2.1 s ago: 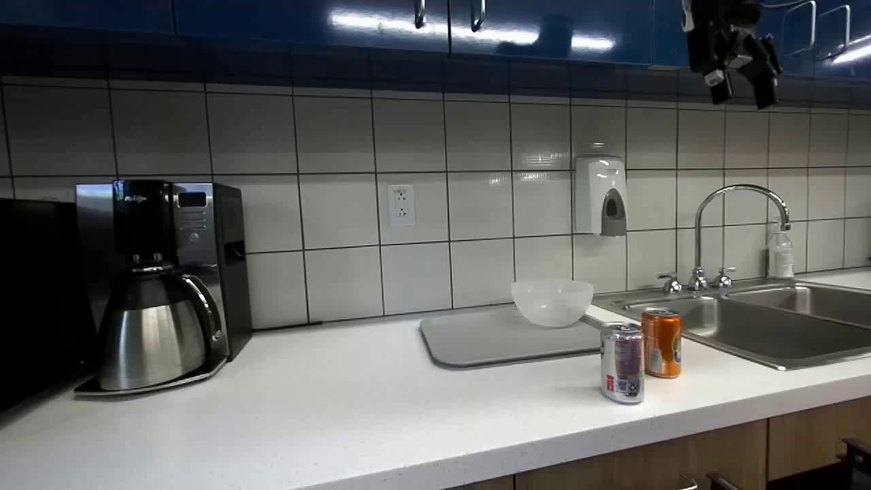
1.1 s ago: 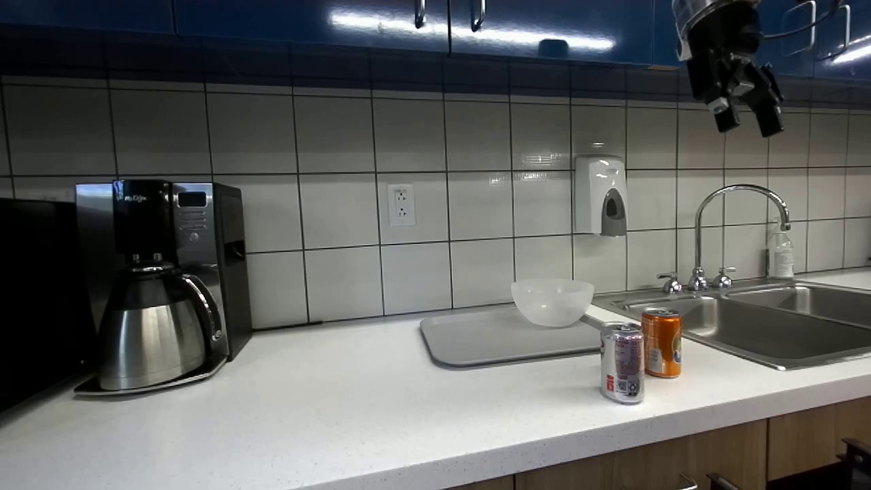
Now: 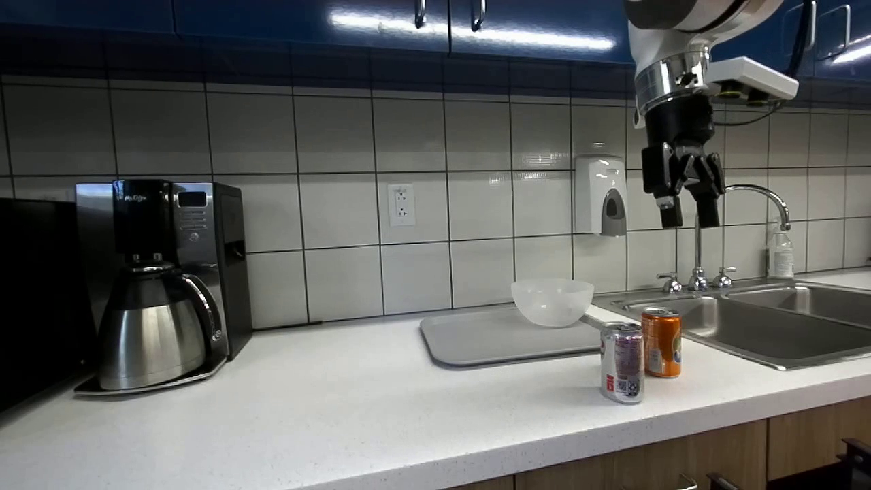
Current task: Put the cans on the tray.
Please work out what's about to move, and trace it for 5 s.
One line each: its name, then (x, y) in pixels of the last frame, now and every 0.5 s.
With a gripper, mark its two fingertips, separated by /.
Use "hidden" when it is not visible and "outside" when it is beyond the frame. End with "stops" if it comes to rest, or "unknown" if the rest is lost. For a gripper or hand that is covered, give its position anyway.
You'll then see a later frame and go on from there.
silver soda can: (622, 363) (622, 363) (622, 363) (622, 363) (622, 363) (622, 363) (622, 363) (622, 363) (622, 363) (609, 332) (587, 288)
gripper: (707, 227)/(677, 227) (685, 258)/(656, 264) (660, 277)/(631, 287) (655, 308)/(626, 320) (654, 331)/(622, 345) (652, 344)/(619, 359) (648, 345)/(615, 360) (645, 347)/(615, 360) (640, 352)/(618, 362) (627, 321)/(605, 329) (602, 279)/(581, 285)

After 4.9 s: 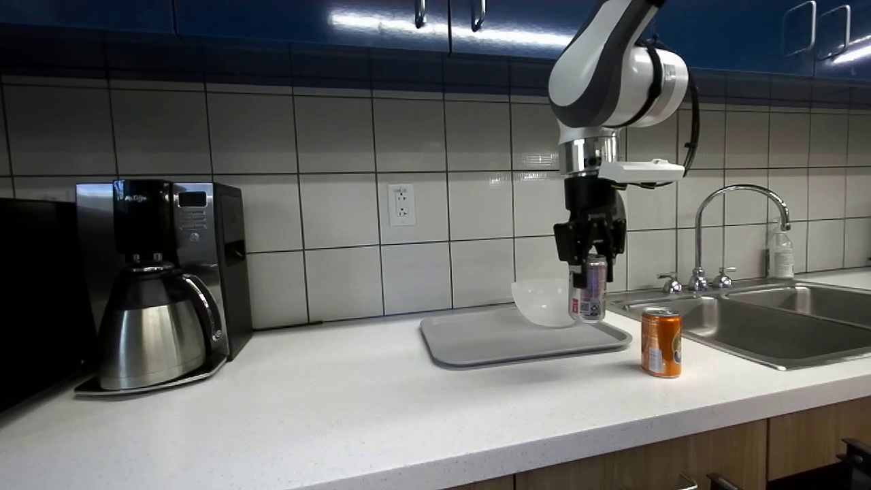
silver soda can: (588, 289) (579, 286) (570, 297) (561, 308) (555, 317) (549, 320) stops
gripper: (605, 282)/(583, 288) (595, 279)/(574, 284) (585, 290)/(566, 295) (576, 302)/(557, 307) (570, 311)/(551, 316) (563, 315)/(543, 320) (566, 306)/(538, 313) (574, 271)/(546, 276) (609, 259)/(581, 264) (657, 257)/(629, 262) (690, 263)/(662, 269)

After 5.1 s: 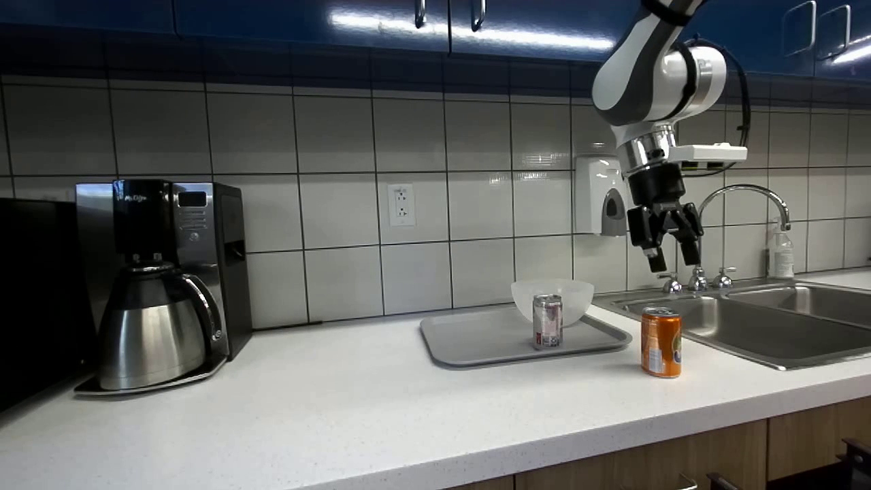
orange soda can: (661, 343) (661, 343) (661, 343) (661, 343) (661, 343) (661, 343) (661, 343) (662, 342) (652, 325) (632, 302) (618, 298)
gripper: (691, 264)/(663, 271) (689, 277)/(661, 285) (688, 297)/(660, 306) (685, 311)/(658, 321) (682, 320)/(655, 331) (679, 324)/(651, 335) (673, 327)/(650, 337) (670, 330)/(653, 337) (661, 315)/(643, 321) (640, 290)/(622, 296) (627, 288)/(609, 293)

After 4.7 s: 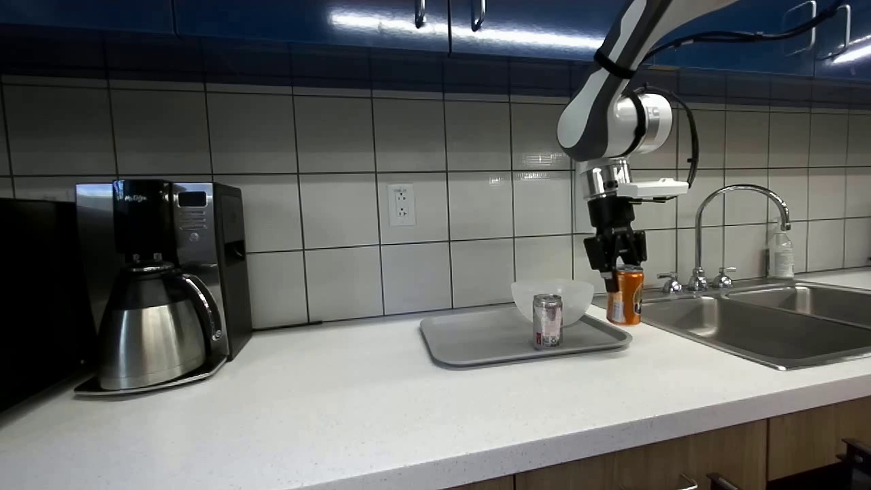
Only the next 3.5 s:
orange soda can: (625, 295) (614, 299) (606, 306) (598, 314) stops
gripper: (634, 287)/(616, 292) (624, 291)/(606, 296) (613, 297)/(595, 303) (607, 305)/(589, 311) (608, 303)/(584, 310) (610, 293)/(582, 301) (627, 266)/(597, 272) (685, 245)/(650, 250)

